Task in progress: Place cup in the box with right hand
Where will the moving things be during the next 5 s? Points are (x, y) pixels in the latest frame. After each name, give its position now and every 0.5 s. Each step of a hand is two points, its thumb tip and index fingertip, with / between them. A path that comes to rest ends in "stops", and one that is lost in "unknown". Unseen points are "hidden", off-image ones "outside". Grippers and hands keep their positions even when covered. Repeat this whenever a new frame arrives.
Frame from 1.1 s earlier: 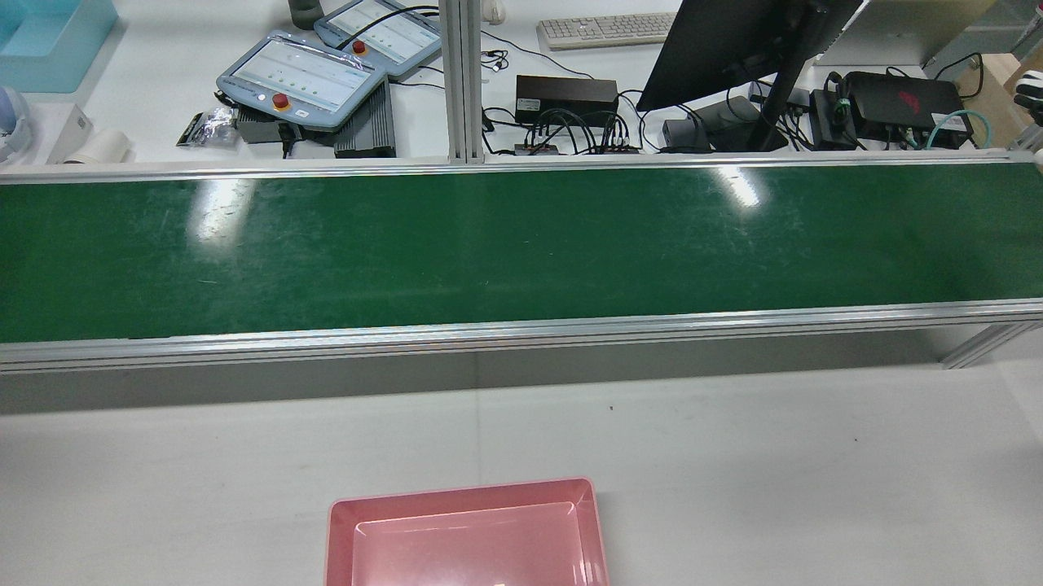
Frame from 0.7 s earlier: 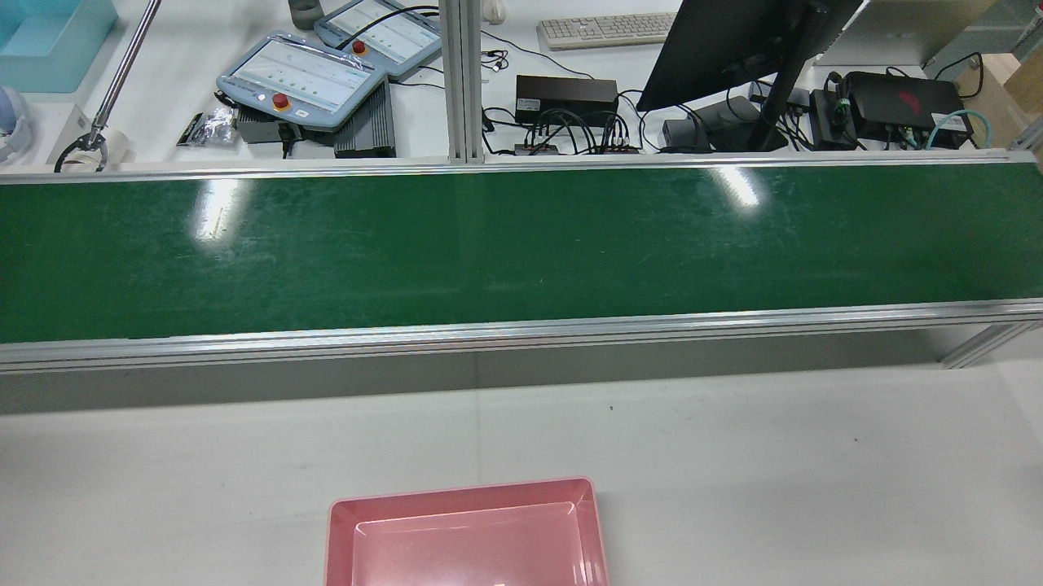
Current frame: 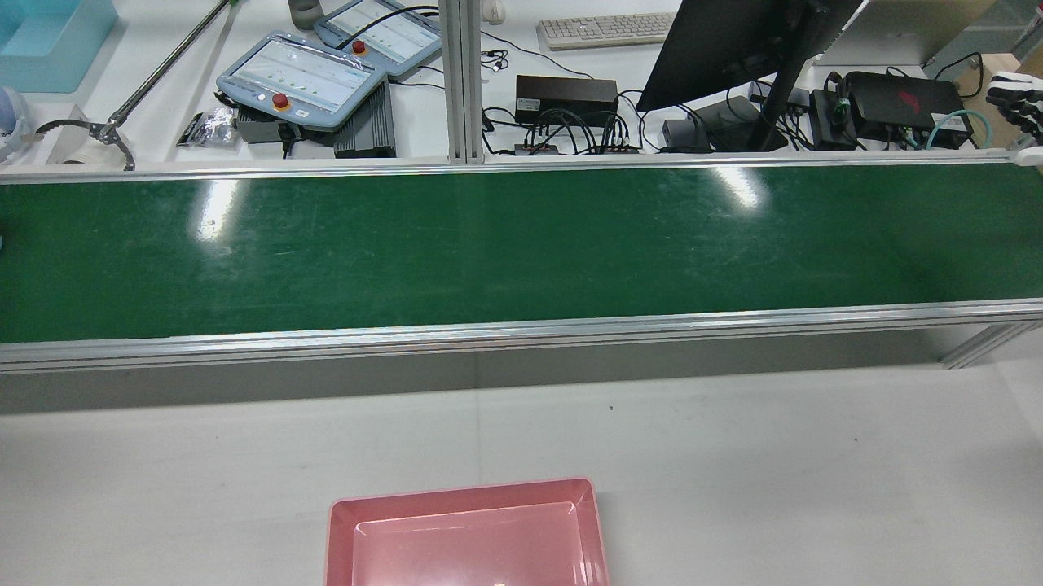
blue plastic cup: (0, 243) (50, 227) (103, 213) (182, 210) (261, 208) (342, 205) (424, 203) (506, 201) (582, 198) (655, 196) (717, 194)
five-fingered robot hand: (1017, 158)/(991, 85) (893, 169)/(876, 99) (782, 182)/(773, 113) (754, 203)/(755, 130) (729, 192)/(730, 129) (714, 195)/(717, 132) (712, 211)/(713, 141) (712, 219)/(707, 147) stops

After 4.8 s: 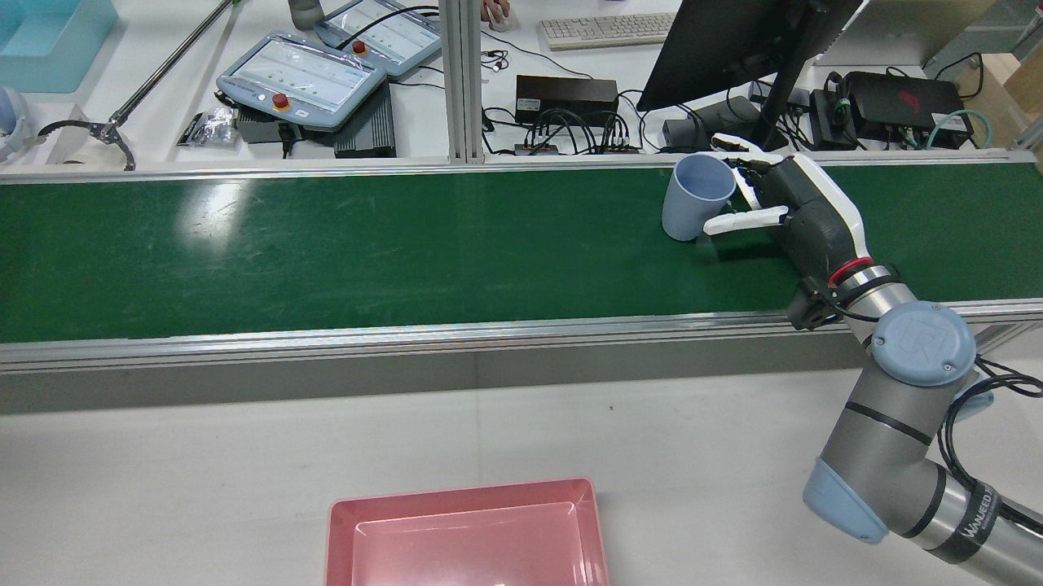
blue plastic cup: (696, 195) (748, 190) (781, 178) (706, 272) (631, 367) (575, 460) (520, 565) (500, 581) (492, 583) (493, 584) (503, 584)
five-fingered robot hand: (706, 228)/(699, 153) (712, 206)/(710, 150) (744, 191)/(737, 147) (671, 298)/(654, 243) (598, 405)/(571, 340) (547, 513)/(518, 423) (545, 577)/(498, 425) (587, 482)/(544, 340) (686, 324)/(657, 224) (845, 210)/(812, 129) (1021, 166)/(988, 98)
human hand: (510, 16)/(500, 24) (518, 12)/(510, 20) (603, 4)/(616, 11) (618, 8)/(630, 18) (632, 11)/(644, 26) (640, 6)/(652, 14) (660, 4)/(668, 16) (664, 2)/(675, 9) (573, 10)/(569, 16) (514, 16)/(503, 23) (510, 16)/(500, 24)

